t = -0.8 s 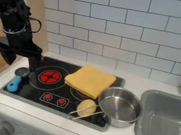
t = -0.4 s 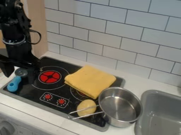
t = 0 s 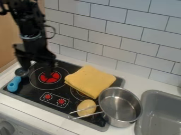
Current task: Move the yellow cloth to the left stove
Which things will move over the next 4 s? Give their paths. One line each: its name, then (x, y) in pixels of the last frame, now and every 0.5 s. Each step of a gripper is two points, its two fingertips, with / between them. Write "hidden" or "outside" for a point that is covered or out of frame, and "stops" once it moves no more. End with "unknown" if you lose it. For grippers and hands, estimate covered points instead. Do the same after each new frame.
yellow cloth: (90, 81) (90, 81) (90, 81) (89, 81) (82, 79) (75, 77) (65, 73) (55, 68) (50, 66)
black robot gripper: (25, 70)/(48, 78) (49, 75)/(71, 83) (70, 80)/(89, 87) (75, 81)/(92, 88) (68, 80)/(85, 87) (60, 78)/(78, 86) (51, 74)/(68, 81) (40, 70)/(58, 75) (36, 67)/(54, 72)

